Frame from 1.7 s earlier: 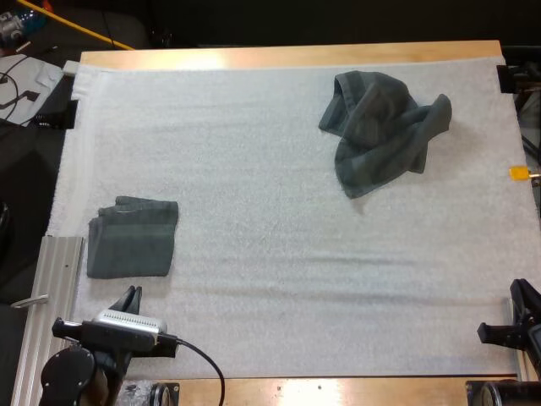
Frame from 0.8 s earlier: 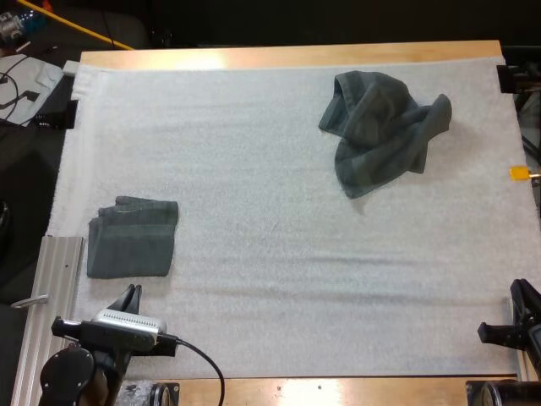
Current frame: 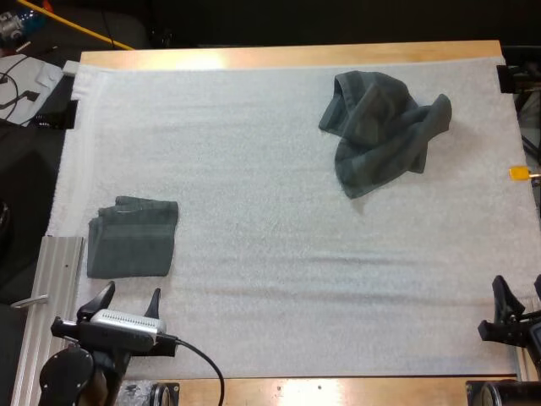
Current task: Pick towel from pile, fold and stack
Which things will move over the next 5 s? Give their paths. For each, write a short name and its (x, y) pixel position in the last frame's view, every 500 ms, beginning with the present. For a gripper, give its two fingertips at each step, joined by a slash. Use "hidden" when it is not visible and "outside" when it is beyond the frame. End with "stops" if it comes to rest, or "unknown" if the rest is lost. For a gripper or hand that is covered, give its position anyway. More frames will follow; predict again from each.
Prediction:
left gripper: (112, 282)/(158, 288) (113, 282)/(158, 288) (113, 282)/(159, 288) (116, 281)/(161, 289) (119, 280)/(164, 289) (145, 280)/(186, 299) (175, 266)/(211, 297) (183, 256)/(217, 288) stops
right gripper: (499, 276)/(539, 276) (500, 276)/(539, 276) (501, 276)/(539, 276) (501, 276)/(538, 276) (500, 276)/(537, 276) (489, 283)/(523, 277) (474, 263)/(508, 253) (462, 204)/(491, 202) (418, 174)/(440, 167) (391, 155)/(402, 141) (379, 146)/(384, 133)

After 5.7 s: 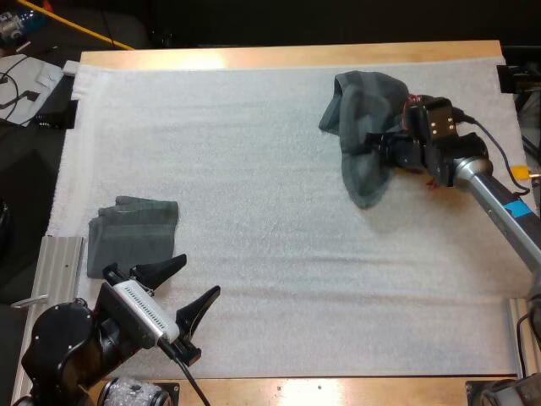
dark gray towel: (385, 142) (393, 151) (391, 192) (350, 248) (325, 243) (309, 221) stops
left gripper: (185, 257)/(219, 288) (185, 257)/(219, 288) (185, 256)/(219, 288) (185, 256)/(219, 288) (185, 256)/(219, 288) (185, 256)/(219, 288) (186, 258)/(220, 289) (187, 275)/(220, 304) (188, 296)/(220, 321) (188, 303)/(219, 327) (188, 306)/(219, 330)
right gripper: (369, 142)/(370, 137) (387, 135)/(388, 130) (400, 167)/(402, 162) (347, 230)/(348, 225) (298, 232)/(298, 227) (281, 191)/(281, 184) (320, 217)/(328, 199) (345, 253)/(353, 235) (328, 266)/(338, 250) (326, 255)/(329, 247) (326, 247)/(327, 242)

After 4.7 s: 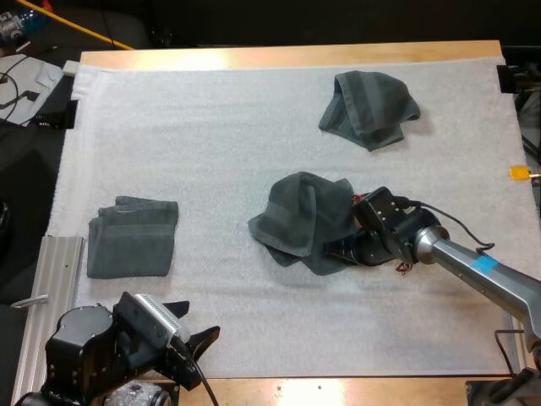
dark gray towel: (309, 222) (313, 222) (348, 234) (351, 236) (354, 237) (354, 238) (354, 238) (354, 238) (355, 239) (359, 243) (360, 245)
left gripper: (188, 305)/(219, 330) (188, 307)/(219, 331) (188, 306)/(219, 331) (190, 301)/(220, 326) (192, 296)/(221, 321) (195, 297)/(224, 323) (195, 301)/(224, 327) (195, 302)/(224, 327) (197, 299)/(225, 324) (209, 291)/(237, 315) (247, 288)/(274, 310)
right gripper: (325, 251)/(325, 246) (327, 244)/(328, 239) (364, 268)/(364, 262) (373, 274)/(379, 263) (381, 279)/(394, 265) (396, 277)/(408, 266) (404, 278)/(402, 264) (404, 279)/(396, 263) (396, 268)/(396, 263) (399, 273)/(399, 268) (400, 275)/(400, 270)

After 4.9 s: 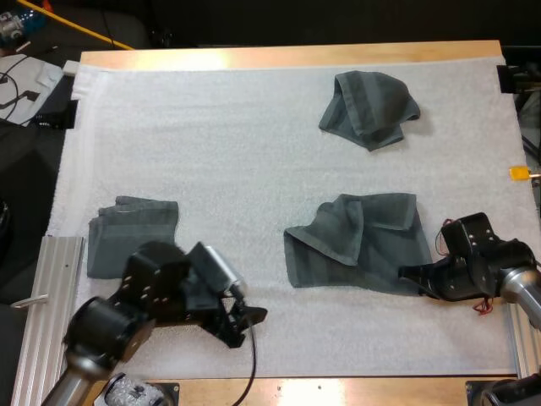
dark gray towel: (360, 245) (360, 245) (360, 245) (360, 245) (360, 246) (359, 249) (356, 258) (359, 256) (359, 270) (351, 265) (344, 249)
left gripper: (239, 290)/(266, 313) (277, 279)/(300, 300) (296, 274)/(314, 289) (300, 272)/(309, 280) (297, 272)/(300, 276) (292, 271)/(295, 275) (292, 264)/(294, 268) (287, 255)/(289, 260) (270, 272)/(273, 277) (273, 236)/(274, 241) (270, 208)/(271, 213)
right gripper: (400, 275)/(400, 270) (401, 276)/(401, 271) (401, 276)/(401, 271) (401, 276)/(401, 271) (401, 277)/(401, 271) (404, 271)/(404, 265) (419, 244)/(419, 239) (433, 242)/(433, 236) (436, 266)/(436, 260) (403, 222)/(403, 216) (375, 177)/(377, 172)

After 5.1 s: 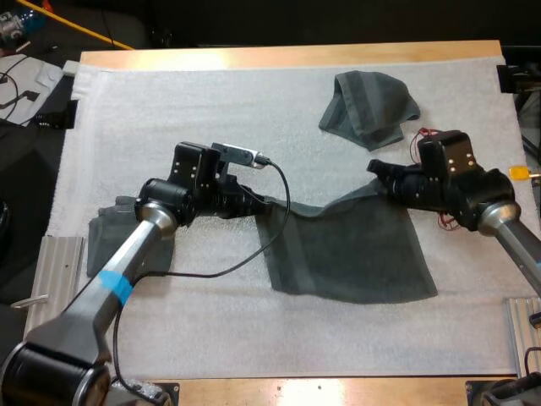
dark gray towel: (343, 245) (343, 239) (341, 231) stops
left gripper: (270, 203)/(270, 208) (274, 198)/(275, 203) (273, 171)/(274, 183) (273, 167)/(271, 182) (251, 205)/(252, 217) (235, 244)/(239, 252) (224, 281)/(229, 288) (224, 288)/(228, 295) (225, 288)/(230, 295) (227, 288)/(231, 295) (232, 280)/(236, 288)
right gripper: (370, 169)/(372, 164) (370, 161)/(373, 155) (369, 147)/(374, 131) (371, 151)/(378, 135) (401, 191)/(407, 182) (424, 239)/(429, 230) (438, 287)/(443, 278) (429, 292)/(431, 282) (414, 285)/(414, 276) (399, 278)/(396, 270) (395, 275)/(396, 270)

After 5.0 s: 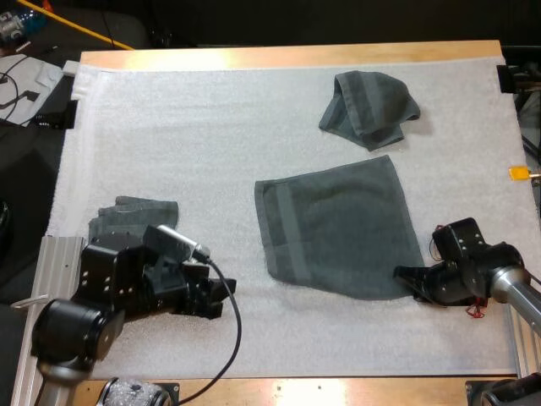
dark gray towel: (341, 231) (342, 232) (342, 233) (342, 233) (342, 234) (340, 242) (336, 273) (341, 276) (345, 278) (349, 281) (338, 272)
left gripper: (232, 280)/(236, 288) (248, 275)/(254, 285) (264, 269)/(272, 282) (281, 264)/(290, 279) (280, 270)/(283, 275) (271, 271)/(275, 277) (266, 299)/(270, 304) (268, 294)/(271, 299) (270, 289)/(272, 294) (272, 284)/(274, 289) (274, 267)/(275, 272)
right gripper: (395, 275)/(396, 270) (397, 276)/(398, 271) (399, 278)/(400, 273) (401, 279)/(402, 274) (401, 279)/(402, 274) (401, 281)/(402, 276) (418, 296)/(418, 290) (427, 289)/(428, 283) (436, 281)/(438, 275) (445, 274)/(447, 268) (422, 242)/(425, 235)

